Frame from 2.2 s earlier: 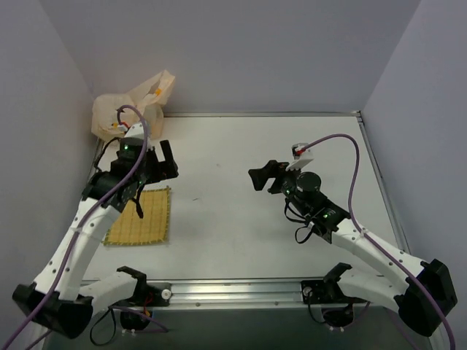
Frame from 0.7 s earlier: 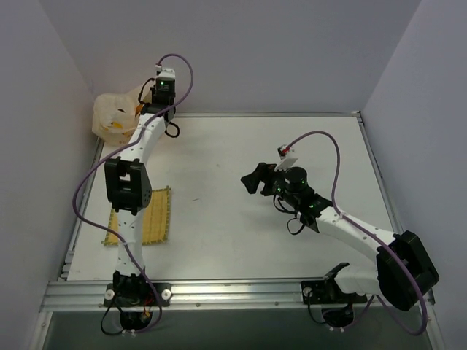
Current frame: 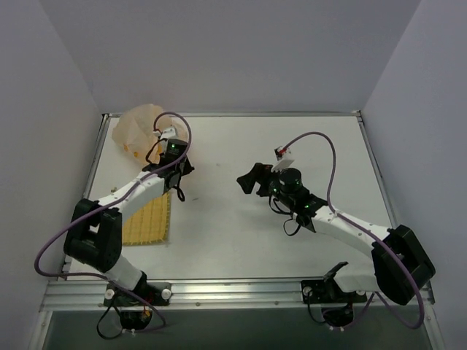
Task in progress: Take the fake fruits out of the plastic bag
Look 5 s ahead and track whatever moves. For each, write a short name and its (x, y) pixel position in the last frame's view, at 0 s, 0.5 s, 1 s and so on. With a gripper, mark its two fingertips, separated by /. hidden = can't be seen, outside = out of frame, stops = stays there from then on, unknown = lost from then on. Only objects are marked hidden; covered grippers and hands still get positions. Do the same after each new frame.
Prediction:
translucent peach plastic bag: (148, 136) (150, 141) (153, 143) (158, 147) (161, 151) (162, 153) (162, 153) (162, 155) (161, 159) stops
green and orange mango: hidden hidden (165, 137) hidden hidden hidden hidden hidden hidden (178, 152) hidden
robot's left gripper: (187, 164)/(189, 164) (166, 152)/(186, 146) (139, 158)/(157, 151) (137, 152)/(156, 146) (148, 179)/(163, 172) (143, 175)/(158, 167) (143, 172)/(154, 166) (146, 160)/(146, 160) (128, 158)/(128, 158) (125, 149)/(133, 144) (165, 162)/(170, 163)
robot's right gripper: (238, 180)/(254, 179) (218, 167)/(238, 166) (176, 161)/(196, 155) (188, 168)/(188, 168) (190, 187)/(190, 187) (192, 188)/(192, 188) (193, 188)/(193, 188) (194, 188)/(194, 188) (196, 201)/(196, 201) (197, 190)/(197, 190) (199, 183)/(199, 183)

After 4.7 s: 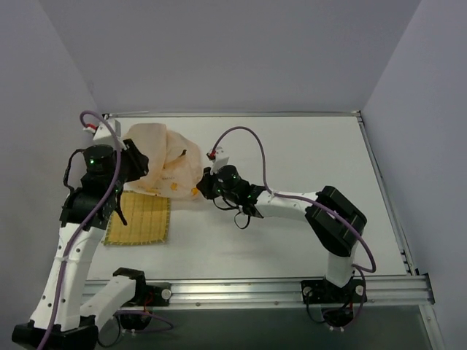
translucent peach plastic bag: (162, 161) (163, 160) (163, 159) (163, 157) (162, 160) (161, 164) (161, 168) (162, 171) (163, 171) (160, 162) (161, 163)
robot's left gripper: (140, 158)/(147, 156) (169, 170)/(174, 171) (158, 170)/(168, 173) (141, 160)/(156, 163) (140, 158)/(140, 158) (145, 154)/(145, 154) (150, 158)/(150, 158) (148, 147)/(148, 147) (144, 140)/(144, 140) (148, 142)/(148, 142) (148, 147)/(148, 147)
robot's right gripper: (197, 186)/(197, 186) (204, 178)/(204, 178) (203, 176)/(203, 176) (202, 176)/(202, 176) (200, 174)/(200, 174) (195, 189)/(195, 189) (195, 189)/(215, 182) (183, 164)/(183, 164) (169, 168)/(171, 167) (164, 155)/(180, 143) (165, 156)/(175, 147)

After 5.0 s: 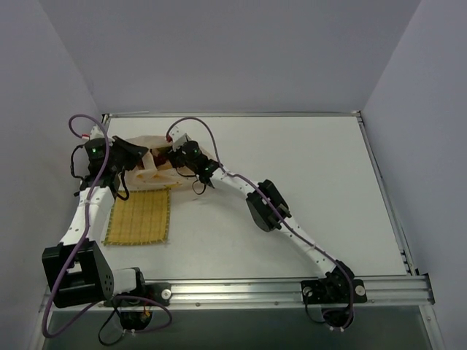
translucent peach plastic bag: (161, 163) (161, 165) (163, 164) (169, 162) (169, 165) (174, 166) (174, 167) (173, 169) (173, 171) (171, 171) (166, 168)
robot's left gripper: (147, 148)/(147, 148) (142, 153)/(142, 153) (137, 151)/(137, 151) (144, 148)/(144, 148) (147, 153)/(147, 153) (143, 149)/(143, 149) (134, 147)/(146, 141) (194, 167)/(200, 167) (190, 173)/(195, 172) (175, 174)/(186, 169) (168, 163)/(183, 153)
robot's right gripper: (167, 155)/(174, 149) (174, 170)/(176, 168) (166, 173)/(182, 161) (158, 148)/(168, 140) (147, 140)/(151, 134) (184, 144)/(201, 142) (203, 162)/(217, 156) (208, 161)/(208, 161) (208, 161)/(230, 153) (212, 161)/(212, 161) (195, 172)/(195, 172)

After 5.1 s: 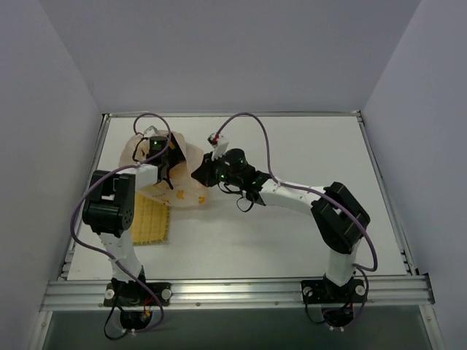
translucent peach plastic bag: (165, 168) (164, 165) (162, 162) (162, 154) (163, 150) (164, 149) (164, 147) (167, 142) stops
green and orange mango: hidden hidden hidden hidden hidden hidden (180, 136) (184, 134) (187, 152) (166, 172) (139, 212)
robot's left gripper: (170, 162)/(185, 150) (176, 151)/(188, 139) (178, 142)/(178, 141) (171, 139)/(179, 130) (170, 135)/(180, 124) (172, 133)/(180, 125) (172, 136)/(180, 128) (175, 131)/(183, 123) (188, 153)/(194, 144) (144, 168)/(155, 162) (129, 219)/(140, 209)
robot's right gripper: (191, 175)/(191, 175) (188, 177)/(188, 177) (187, 181)/(187, 181) (197, 167)/(197, 167) (194, 168)/(194, 168) (193, 168)/(193, 168) (196, 165)/(196, 165) (201, 153)/(201, 153) (198, 146)/(198, 146) (199, 151)/(199, 151) (195, 152)/(195, 152)

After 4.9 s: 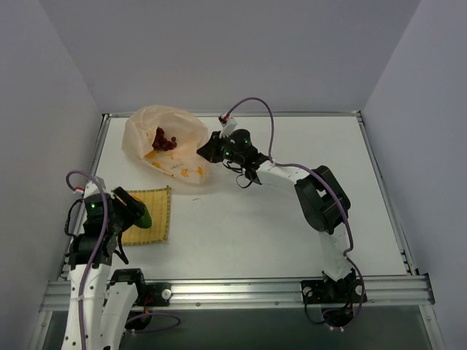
green and orange mango: (141, 213) (135, 209) (133, 206) (134, 209) (131, 213) (129, 213) (132, 210) stops
dark red grape bunch: (163, 141) (165, 141) (165, 141) (165, 141) (166, 142) hidden (166, 142) (166, 142) (165, 143) (168, 140) (177, 130)
robot's left gripper: (131, 213)/(142, 204) (126, 212)/(135, 201) (124, 207)/(132, 196) (119, 204)/(131, 185) (156, 160)/(164, 154) (190, 149)/(194, 147) (164, 150)/(167, 148) (150, 144)/(168, 136) (156, 144)/(160, 142) (165, 132)/(165, 131) (181, 127)/(181, 126)

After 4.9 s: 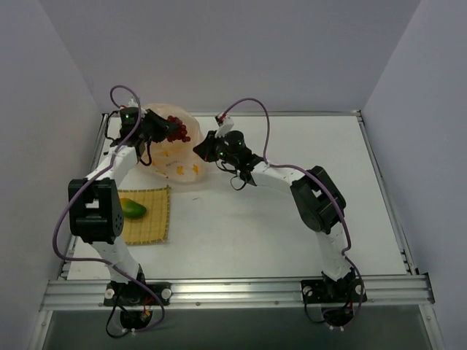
dark red grape bunch: (176, 129) (182, 136) (132, 185) (123, 222) (128, 229) stops
robot's left gripper: (177, 125)/(177, 124) (181, 129)/(182, 128) (134, 174)/(135, 173) (122, 219)/(123, 218) (125, 224)/(125, 223) (126, 230)/(132, 222) (109, 218)/(126, 196) (93, 183)/(113, 163) (116, 157)/(137, 140) (173, 146)/(182, 143) (177, 152)/(177, 152)
robot's right gripper: (192, 150)/(192, 150) (196, 139)/(196, 139) (202, 142)/(202, 142) (201, 141)/(201, 141) (201, 142)/(201, 142) (201, 142)/(201, 142) (200, 143)/(200, 143) (201, 145)/(201, 145) (202, 146)/(202, 146) (203, 147)/(203, 147) (205, 150)/(205, 150)

